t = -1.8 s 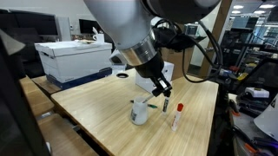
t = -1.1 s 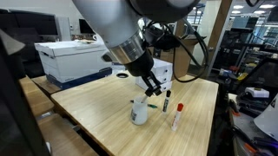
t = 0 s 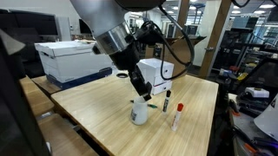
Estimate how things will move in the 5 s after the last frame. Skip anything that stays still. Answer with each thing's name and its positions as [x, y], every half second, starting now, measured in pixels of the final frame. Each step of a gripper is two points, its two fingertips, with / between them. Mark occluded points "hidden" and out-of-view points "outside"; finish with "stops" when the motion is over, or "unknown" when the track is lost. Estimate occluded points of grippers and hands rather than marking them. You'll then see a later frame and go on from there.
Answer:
black-capped marker: [166, 103] [166, 103] [166, 103] [166, 103] [166, 103] [166, 103] [166, 103] [164, 103] [161, 101] [160, 90] [157, 76]
gripper: [144, 86]/[148, 98] [138, 73]/[139, 84] [145, 66]/[143, 73] [156, 80]/[151, 87] [172, 90]/[167, 97] [174, 92]/[169, 100] [173, 96]/[170, 102] [165, 97]/[164, 100] [163, 96]/[162, 98] [161, 84]/[160, 86] [159, 68]/[158, 70]

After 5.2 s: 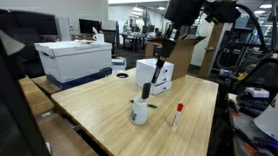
black-headed spatula: [144, 99] [141, 101] [138, 102] [136, 101] [135, 101] [137, 101] stops
black-capped marker: [157, 73] [154, 77] [150, 82] [146, 88] [145, 93] [144, 105] [141, 112] stops
red-capped marker: [177, 117] [177, 117] [177, 117] [177, 117] [177, 117] [177, 117] [177, 117] [178, 117] [179, 118] [183, 120] [192, 126]
gripper: [160, 63]/[159, 65] [155, 65]/[155, 67] [153, 75]/[153, 77] [148, 80]/[148, 82] [147, 81]/[146, 84] [151, 92]/[151, 96] [152, 86]/[151, 95] [168, 87]/[167, 97] [181, 97]/[182, 110] [182, 100]/[184, 114] [180, 102]/[181, 116]

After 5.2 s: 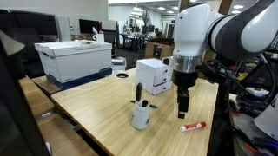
red-capped marker: [193, 127] [189, 122] [188, 121] [191, 125] [189, 122] [190, 124] [189, 122] [191, 125] [188, 123] [189, 123] [189, 125]
gripper: [180, 104]/[181, 117] [180, 104]/[184, 117] [182, 103]/[188, 114] [184, 102]/[191, 112] [189, 105]/[197, 116] [193, 108]/[202, 119] [191, 109]/[201, 122] [189, 111]/[199, 124] [191, 116]/[199, 127] [193, 121]/[198, 127] [195, 125]/[197, 129]

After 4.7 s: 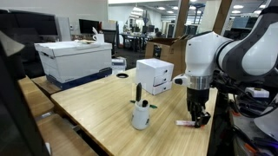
black-headed spatula: [138, 101] [138, 101] [138, 101] [138, 101] [137, 101] [136, 101] [135, 101] [133, 102] [130, 103] stops
white cup: [141, 115] [141, 115] [141, 115] [141, 115] [140, 115] [139, 115] [138, 115] [136, 116] [134, 117] stops
black-capped marker: [141, 112] [141, 112] [141, 112] [141, 112] [140, 112] [139, 112] [139, 112] [137, 113] [135, 114] stops
red-capped marker: [190, 124] [188, 127] [181, 127] [172, 125] [163, 117] [155, 109] [147, 107] [141, 108] [137, 107] [136, 104] [139, 101]
gripper: [195, 124]/[197, 127] [194, 128]/[197, 131] [190, 130]/[193, 135] [180, 129]/[182, 134] [167, 117]/[168, 120] [160, 109]/[160, 113] [153, 107]/[153, 111] [146, 110]/[146, 113] [142, 110]/[141, 113] [141, 106]/[141, 109] [143, 101]/[144, 105]

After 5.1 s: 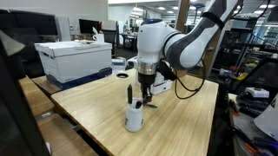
red-capped marker: [140, 100] [143, 99] [144, 104] [144, 109] [141, 113] [140, 112] stops
gripper: [144, 100]/[145, 103] [145, 98]/[147, 101] [147, 101]/[150, 104] [150, 106]/[152, 109] [146, 111]/[148, 114] [144, 109]/[146, 115] [149, 104]/[149, 113] [153, 110]/[155, 122] [151, 108]/[153, 120] [150, 106]/[150, 118] [150, 106]/[150, 118]

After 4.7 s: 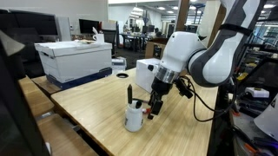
red-capped marker: [139, 110] [139, 110] [139, 110] [139, 110] [139, 108] [143, 105] [150, 101] [156, 97] [161, 88] [165, 85] [165, 87]
gripper: [150, 106]/[150, 118] [151, 106]/[150, 118] [151, 107]/[150, 117] [149, 109]/[149, 114] [149, 110]/[149, 113] [153, 109]/[153, 113] [163, 105]/[163, 109] [168, 97]/[169, 101] [173, 84]/[174, 88] [178, 79]/[180, 83] [179, 80]/[182, 85]

